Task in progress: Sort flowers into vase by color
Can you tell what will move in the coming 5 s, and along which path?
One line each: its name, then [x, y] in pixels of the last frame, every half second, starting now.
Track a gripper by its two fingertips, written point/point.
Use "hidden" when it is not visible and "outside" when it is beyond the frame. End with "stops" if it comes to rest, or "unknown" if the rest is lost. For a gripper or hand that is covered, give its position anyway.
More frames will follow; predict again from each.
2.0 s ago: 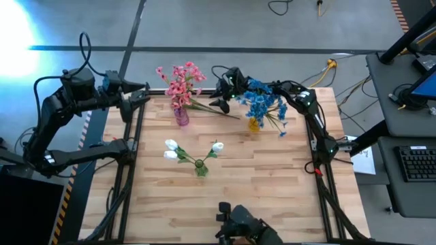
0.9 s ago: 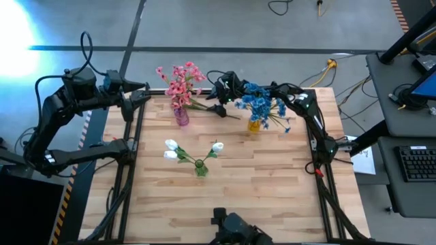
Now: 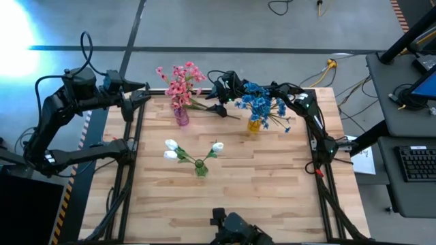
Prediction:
robot's right gripper: [206, 109]/[205, 99] [205, 109]/[205, 99] [205, 108]/[204, 99] [205, 107]/[205, 98] [206, 105]/[206, 96] [208, 107]/[209, 98] [209, 112]/[210, 104] [210, 116]/[211, 107] [210, 116]/[211, 110] [210, 117]/[210, 113] [210, 117]/[210, 115]

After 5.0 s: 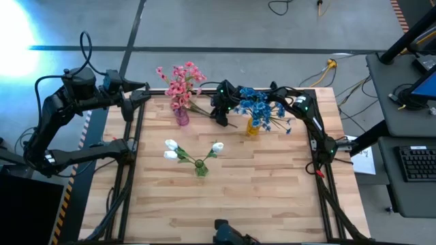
robot's right gripper: [210, 117]/[210, 115] [210, 117]/[210, 116] [206, 111]/[206, 111] [210, 109]/[210, 109] [214, 114]/[214, 111] [212, 111]/[213, 104] [212, 111]/[213, 104] [215, 112]/[216, 107] [221, 110]/[221, 107] [216, 105]/[216, 100] [212, 111]/[213, 105]

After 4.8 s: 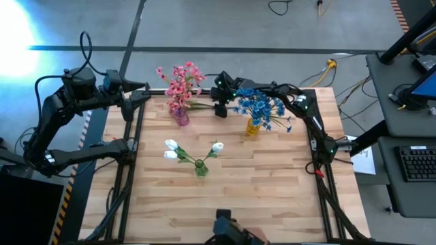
pink flower sprig with green leaves: [189, 105] [189, 105] [189, 105] [189, 105] [187, 87] [185, 68] [182, 42] [189, 16] [218, 8] [199, 30] [195, 56]
robot's left gripper: [146, 86]/[151, 97] [146, 86]/[151, 96] [146, 86]/[151, 97] [146, 86]/[151, 97] [146, 86]/[151, 97] [146, 86]/[151, 96] [146, 86]/[151, 96] [148, 84]/[153, 95] [160, 76]/[165, 88] [169, 89]/[171, 104] [178, 99]/[177, 116]
robot's right gripper: [212, 108]/[212, 102] [213, 111]/[213, 105] [216, 111]/[216, 109] [218, 108]/[218, 108] [214, 99]/[214, 99] [210, 83]/[210, 83] [210, 61]/[210, 61] [215, 40]/[215, 40] [226, 23]/[226, 23] [229, 44]/[229, 44] [227, 86]/[227, 86]

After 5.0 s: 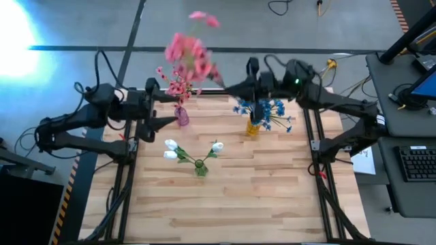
pink flower sprig with green leaves: [196, 58] [194, 71] [192, 84] [188, 86] [186, 86] [182, 85] [168, 86] [159, 84] [146, 85] [137, 90] [136, 95]
robot's left gripper: [179, 100]/[178, 117] [199, 104]/[197, 122] [210, 99]/[209, 117] [219, 99]/[218, 115] [231, 101]/[231, 109] [231, 104]/[231, 104] [224, 105]/[224, 105] [199, 105]/[199, 105] [172, 95]/[172, 95] [168, 103]/[168, 103] [165, 104]/[165, 104]
robot's right gripper: [226, 89]/[226, 89] [221, 108]/[221, 108] [221, 109]/[221, 109] [221, 108]/[221, 108] [220, 109]/[220, 109] [220, 109]/[220, 108] [220, 109]/[219, 101] [220, 108]/[220, 97] [220, 110]/[220, 99] [224, 113]/[223, 103] [226, 116]/[225, 107]

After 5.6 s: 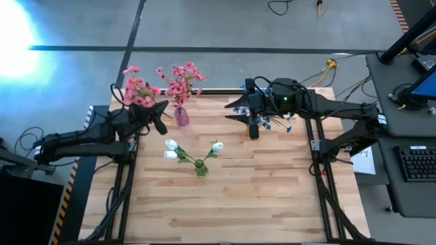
pink flower sprig with green leaves: [142, 93] [140, 93] [138, 84] [136, 78] [147, 73] [153, 70] [153, 69] [153, 70] [159, 72] stops
robot's left gripper: [168, 102]/[168, 102] [169, 100]/[169, 100] [166, 92]/[166, 92] [166, 88]/[166, 88] [172, 83]/[172, 83] [177, 83]/[177, 83] [177, 85]/[177, 85] [177, 85]/[177, 85] [177, 90]/[177, 90] stops

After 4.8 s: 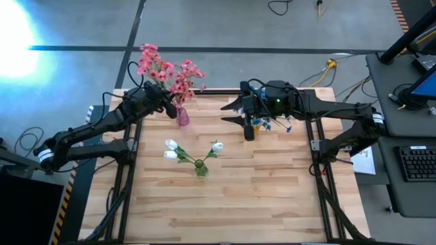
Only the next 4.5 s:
pink flower sprig with green leaves: [157, 71] [157, 73] [163, 71] [168, 69] [166, 70] [169, 70] [168, 70] [166, 70] [167, 70] [174, 67]
robot's left gripper: [177, 90]/[177, 90] [178, 92]/[178, 92] [181, 93]/[181, 93] [182, 95]/[182, 95] [182, 94]/[182, 94] [180, 95]/[180, 95] [180, 96]/[180, 96] [179, 96]/[179, 96] [180, 97]/[180, 97] [179, 97]/[181, 99]
robot's right gripper: [222, 118]/[221, 110] [221, 118]/[221, 110] [221, 118]/[221, 110] [221, 118]/[221, 110] [221, 118]/[221, 110] [221, 118]/[221, 110] [222, 112]/[222, 104] [217, 107]/[218, 99] [214, 104]/[215, 96] [214, 104]/[215, 96]

